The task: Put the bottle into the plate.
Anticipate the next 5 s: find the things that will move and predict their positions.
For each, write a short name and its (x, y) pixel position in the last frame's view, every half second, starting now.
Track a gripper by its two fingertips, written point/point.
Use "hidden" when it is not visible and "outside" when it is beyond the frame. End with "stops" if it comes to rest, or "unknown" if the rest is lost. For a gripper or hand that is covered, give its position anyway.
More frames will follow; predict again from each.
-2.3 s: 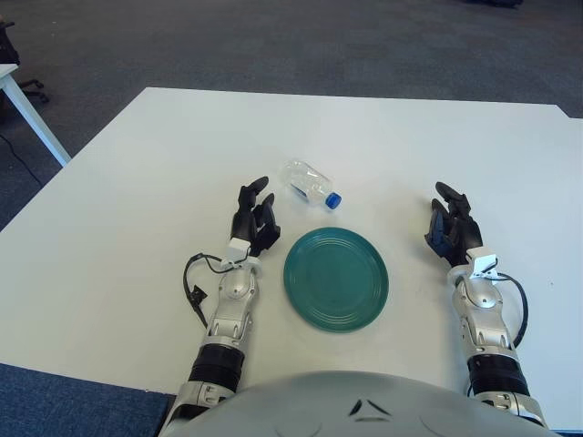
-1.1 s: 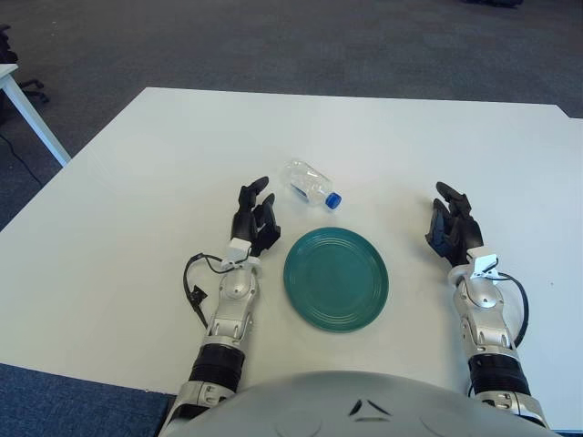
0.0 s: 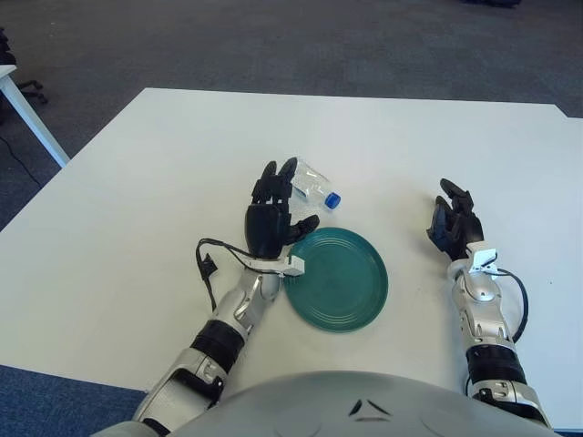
left gripper: (318, 218)/(294, 158) (319, 222)/(297, 156) (319, 223)/(304, 154) (319, 218)/(318, 147) (322, 209)/(326, 139) (324, 198)/(333, 137) (325, 193)/(337, 138) (323, 195)/(336, 145) (320, 200)/(334, 153) (318, 207)/(331, 160) (319, 211)/(330, 163)

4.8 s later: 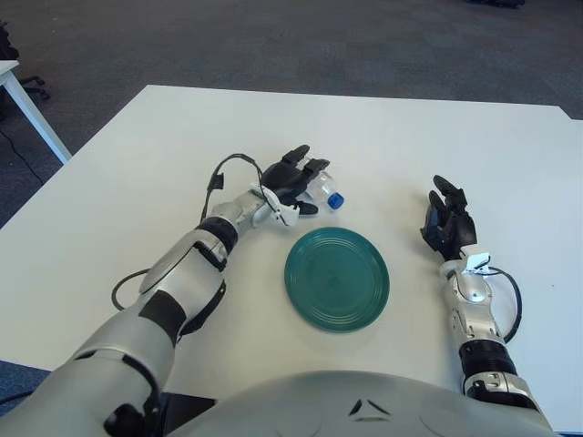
clear plastic bottle with blue cap: (316, 183) (320, 182) (322, 184) (323, 187) (323, 191) (323, 194) (321, 196) (325, 197) (337, 194) (341, 194) (343, 202)
left gripper: (317, 210)/(329, 163) (321, 211)/(331, 162) (324, 212)/(332, 164) (324, 213)/(332, 171) (322, 211)/(333, 174) (318, 210)/(333, 176) (316, 213)/(331, 178) (321, 214)/(335, 178) (333, 212)/(345, 176) (338, 213)/(350, 175) (339, 221)/(353, 182)
right gripper: (432, 191)/(435, 177) (435, 194)/(438, 179) (439, 198)/(444, 183) (445, 204)/(450, 189) (445, 208)/(450, 193) (443, 209)/(448, 194) (442, 209)/(449, 194) (442, 208)/(451, 192) (443, 206)/(453, 191) (441, 203)/(451, 187) (440, 200)/(449, 184)

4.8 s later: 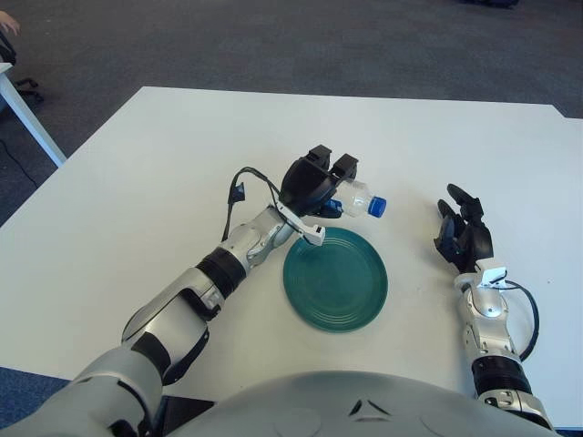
clear plastic bottle with blue cap: (343, 194) (343, 213) (343, 233) (341, 251) (335, 266) (332, 270) (332, 274) (337, 271) (339, 265) (337, 261) (332, 261)
round teal plate: (335, 280) (335, 280) (335, 280) (335, 279) (334, 276) (332, 275) (328, 275) (329, 275) (334, 262) stops
left gripper: (341, 214)/(353, 175) (337, 232)/(355, 193) (334, 251)/(357, 211) (330, 269)/(357, 228) (321, 285)/(350, 241) (318, 290)/(347, 246) (318, 293)/(349, 249) (322, 296)/(354, 239) (328, 292)/(365, 227) (332, 283)/(366, 211) (329, 263)/(361, 188)

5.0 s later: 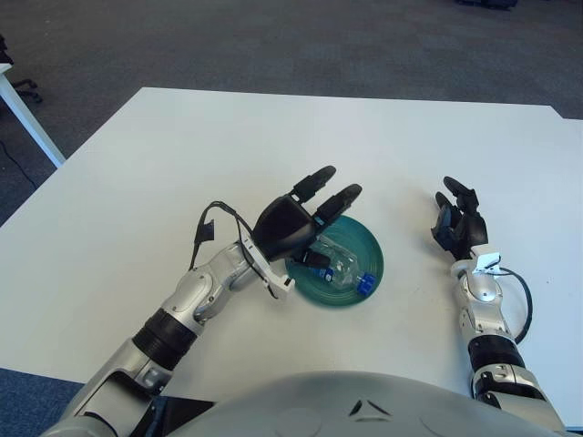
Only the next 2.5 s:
left gripper: (329, 263)/(361, 188) (319, 208)/(322, 148) (286, 191)/(288, 164) (271, 187)/(273, 174) (267, 190)/(272, 178) (266, 193)/(272, 178)
right gripper: (437, 193)/(445, 178) (438, 190)/(445, 175) (433, 186)/(441, 171) (416, 182)/(423, 167) (403, 179)/(409, 165) (400, 178)/(407, 164)

